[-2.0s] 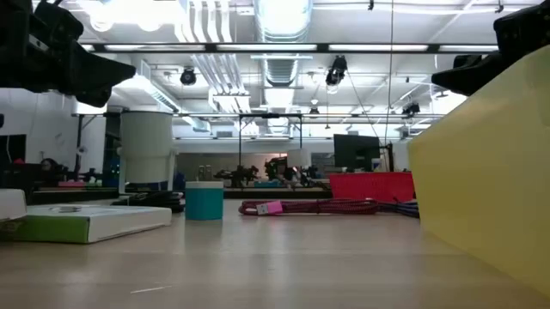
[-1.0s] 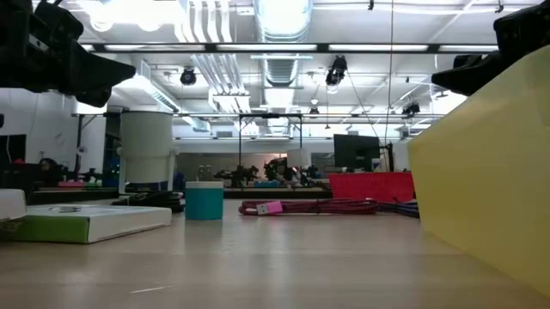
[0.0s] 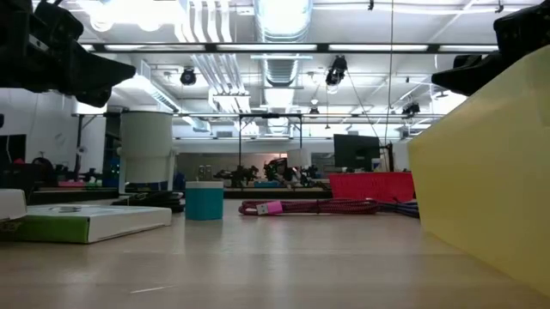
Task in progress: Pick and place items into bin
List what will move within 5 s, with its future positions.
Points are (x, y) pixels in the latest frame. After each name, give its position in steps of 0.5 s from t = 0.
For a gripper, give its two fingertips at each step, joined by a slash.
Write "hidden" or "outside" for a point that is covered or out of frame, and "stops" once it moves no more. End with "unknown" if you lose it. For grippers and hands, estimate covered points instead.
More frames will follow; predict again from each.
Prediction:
robot's left gripper: (130, 77)/(130, 77) (130, 77)/(130, 77) (130, 76)/(130, 76) (130, 77)/(130, 77) (130, 77)/(130, 77) (130, 77)/(130, 77) (130, 77)/(130, 77) (131, 76)/(131, 76) (133, 66)/(133, 66) (137, 48)/(131, 42) (136, 39)/(130, 33)
robot's right gripper: (431, 79)/(431, 79) (431, 79)/(431, 79) (431, 79)/(431, 79) (431, 79)/(431, 79) (431, 79)/(431, 79) (431, 79)/(431, 79) (431, 79)/(431, 79) (431, 70)/(431, 70) (427, 56)/(426, 56) (426, 36)/(418, 45) (402, 38)/(394, 46)

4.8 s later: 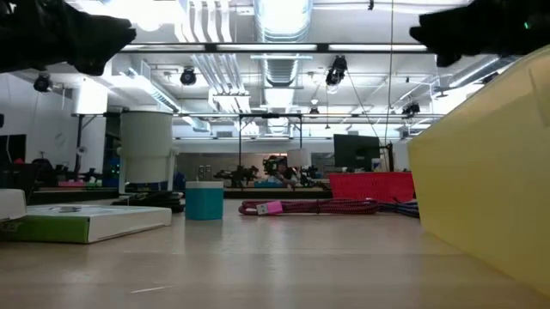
robot's right gripper: (415, 21)/(407, 31) (395, 32)/(386, 43) (424, 114)/(414, 121) (450, 176)/(438, 178) (472, 203)/(457, 204) (477, 211)/(462, 211) (470, 209)/(468, 209) (483, 164)/(483, 164) (475, 55)/(475, 56) outside outside

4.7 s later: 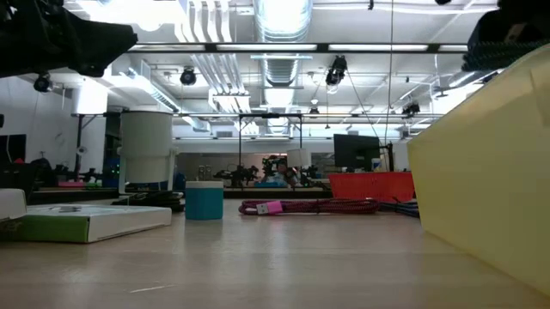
dark blue braided cable: (411, 209) (411, 209) (411, 209) (411, 209) (411, 209) (411, 209) (411, 209) (411, 209) (408, 206) (407, 192) (407, 145)
robot's right gripper: outside outside (446, 94)/(438, 99) (361, 117)/(369, 119) (372, 145)/(383, 149) (387, 186)/(399, 189) (390, 197)/(402, 201) (393, 207)/(405, 210) (405, 212)/(409, 213) (410, 211)/(410, 212) (414, 149)/(414, 149)

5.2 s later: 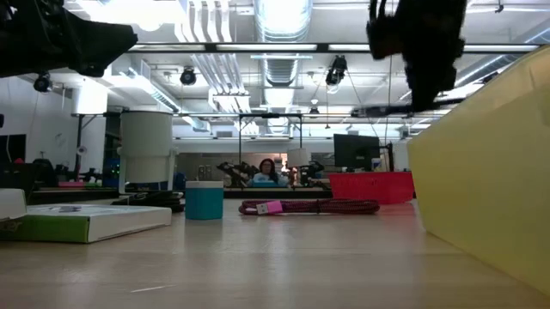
dark blue braided cable: (409, 107) (484, 77) (504, 77) hidden hidden hidden hidden hidden hidden hidden hidden
pink braided USB cable: (308, 207) (308, 207) (308, 207) (308, 207) (308, 207) (308, 207) (308, 207) (308, 207) (308, 207) (314, 199) (352, 146)
robot's right gripper: (419, 112)/(419, 112) outside outside outside (361, 84)/(361, 84) (321, 132)/(316, 134) (331, 184)/(322, 185) (343, 194)/(334, 195) (351, 205)/(343, 203) (353, 207)/(352, 207) (382, 146)/(382, 146)

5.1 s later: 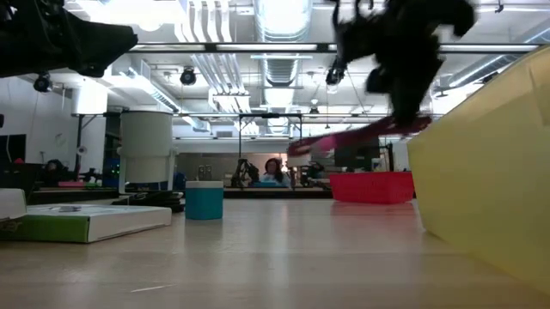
pink braided USB cable: (359, 136) (478, 28) hidden hidden hidden hidden hidden hidden hidden hidden hidden
robot's right gripper: (404, 127)/(404, 127) outside outside (535, 20)/(514, 34) (384, 61)/(381, 60) (308, 76)/(304, 78) (280, 75)/(280, 81) (240, 106)/(236, 112) (213, 150)/(210, 153) (210, 176)/(207, 174) (208, 178)/(202, 177)

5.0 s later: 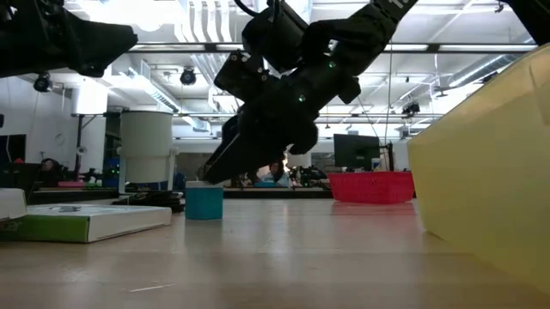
teal wall charger: (205, 200) (205, 200) (204, 199) (204, 199) (205, 200) (216, 183) (245, 144) (287, 121) (328, 113) (356, 122) (366, 132)
robot's right gripper: (208, 178)/(202, 177) (208, 176)/(195, 169) (202, 186)/(190, 176) (208, 192)/(196, 185) (210, 195)/(201, 190) (211, 189)/(203, 186) (248, 140)/(242, 142) (279, 104)/(273, 109) (327, 103)/(324, 105) (355, 113)/(356, 114) (370, 138)/(373, 138)

